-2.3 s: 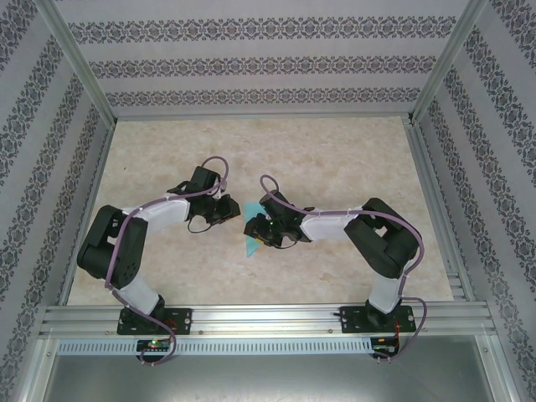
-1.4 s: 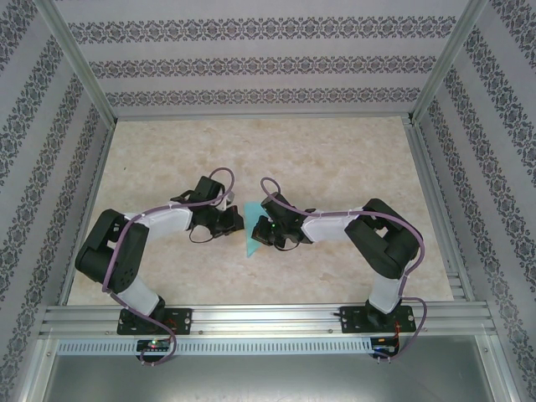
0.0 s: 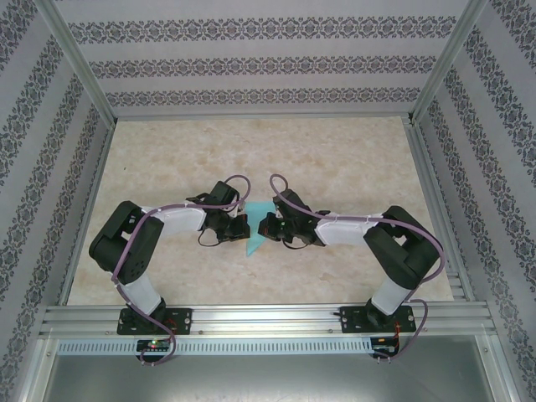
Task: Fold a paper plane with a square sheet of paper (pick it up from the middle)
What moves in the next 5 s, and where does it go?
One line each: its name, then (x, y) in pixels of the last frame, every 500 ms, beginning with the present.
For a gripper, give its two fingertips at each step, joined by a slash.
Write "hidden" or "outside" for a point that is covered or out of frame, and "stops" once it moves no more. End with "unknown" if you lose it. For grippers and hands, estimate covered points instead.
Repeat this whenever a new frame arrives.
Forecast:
robot's right gripper: (259, 232)/(259, 232) (261, 236)/(261, 236) (273, 224)/(273, 224) (265, 228)/(265, 228) (278, 220)/(279, 220) (257, 239)/(257, 239) (250, 246)/(250, 246) (251, 248)/(251, 249) (247, 252)/(247, 252) (247, 254)/(247, 254) (254, 238)/(255, 238)

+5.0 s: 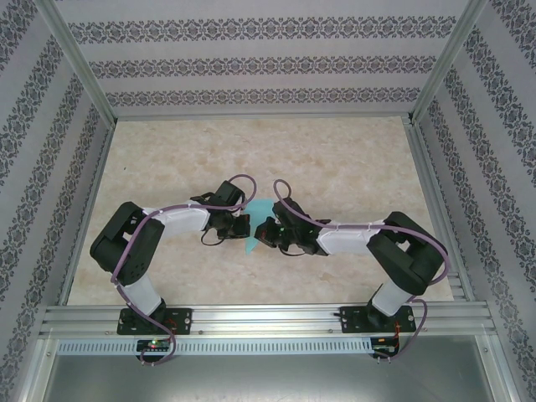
robot's left gripper: (245, 236)/(246, 236) (246, 235)/(246, 235) (242, 247)/(243, 247) (247, 250)/(248, 249) (246, 250)/(247, 250) (245, 250)/(245, 249) (245, 249)/(245, 249) (246, 235)/(249, 235) (241, 231)/(242, 231) (239, 232)/(240, 232) (243, 226)/(243, 226)
robot's right gripper: (255, 237)/(255, 237) (256, 241)/(256, 241) (256, 241)/(256, 241) (254, 240)/(254, 240) (251, 242)/(251, 242) (259, 234)/(259, 234) (276, 216)/(276, 216) (274, 212)/(283, 218) (266, 225)/(275, 232) stops

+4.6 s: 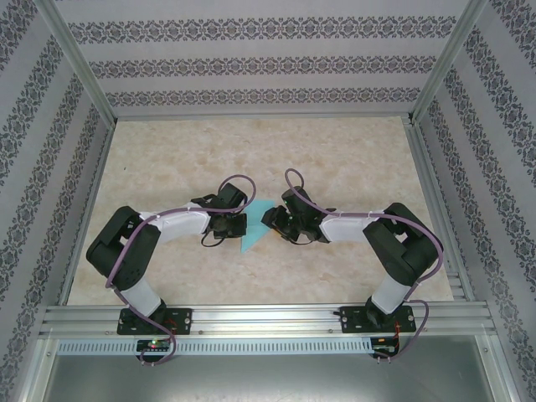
folded turquoise paper: (255, 219) (255, 219) (255, 219) (255, 219) (255, 219) (255, 219) (255, 219) (255, 219) (255, 219) (255, 219) (269, 207)
robot's left gripper: (239, 232)/(240, 232) (246, 227)/(247, 227) (244, 233)/(245, 233) (243, 232)/(243, 232) (243, 232)/(243, 232) (243, 232)/(243, 232) (243, 232)/(243, 232) (243, 232)/(243, 232) (243, 232)/(243, 232) (242, 233)/(244, 232) (236, 218)/(251, 216)
robot's right gripper: (264, 222)/(272, 229) (266, 222)/(275, 230) (264, 222)/(275, 230) (261, 219)/(271, 227) (261, 220)/(271, 228) (261, 221)/(271, 228) (259, 219)/(269, 226) (262, 221)/(272, 228) (259, 219)/(267, 226) (259, 225)/(259, 225) (271, 214)/(271, 214)

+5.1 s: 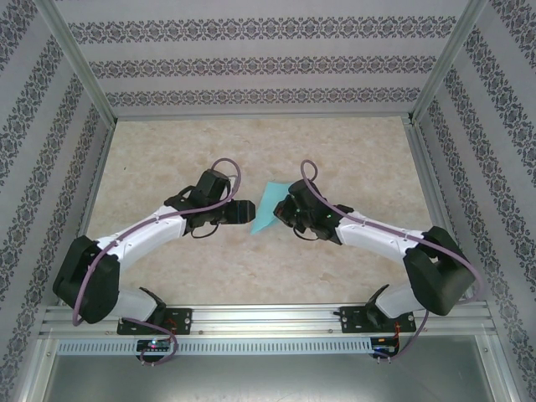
folded turquoise paper: (273, 204) (275, 212) (274, 216) (273, 216) (273, 216) (274, 218) stops
robot's left gripper: (236, 214)/(252, 213) (244, 214)/(258, 218) (253, 222)/(265, 231) (256, 225)/(264, 235) (258, 227)/(263, 231) (261, 228)/(263, 230) (265, 230)/(267, 231) (264, 230)/(268, 230) (258, 234)/(265, 235) (257, 241)/(265, 244) (260, 238)/(264, 240)
robot's right gripper: (276, 212)/(276, 212) (279, 214)/(279, 214) (272, 219)/(272, 219) (272, 221)/(272, 222) (268, 219)/(271, 224) (279, 205)/(290, 219) (273, 217)/(284, 225) (270, 219)/(279, 225) stops

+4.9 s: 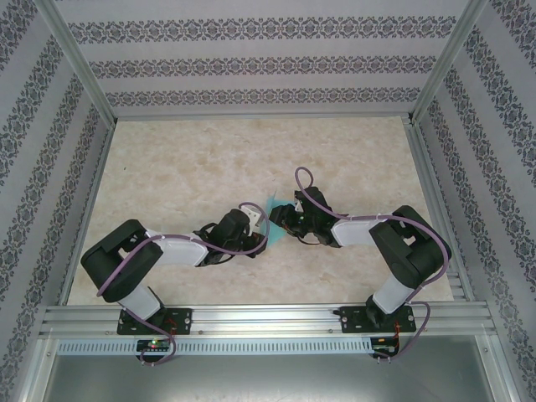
robot's left gripper: (260, 239)/(265, 241) (261, 238)/(264, 239) (264, 240)/(267, 241) (265, 240)/(271, 243) (268, 239)/(274, 242) (258, 222)/(266, 225) (256, 228)/(261, 227) (263, 229)/(267, 228) (260, 224)/(262, 224) (263, 210)/(264, 210) (265, 213)/(265, 213)

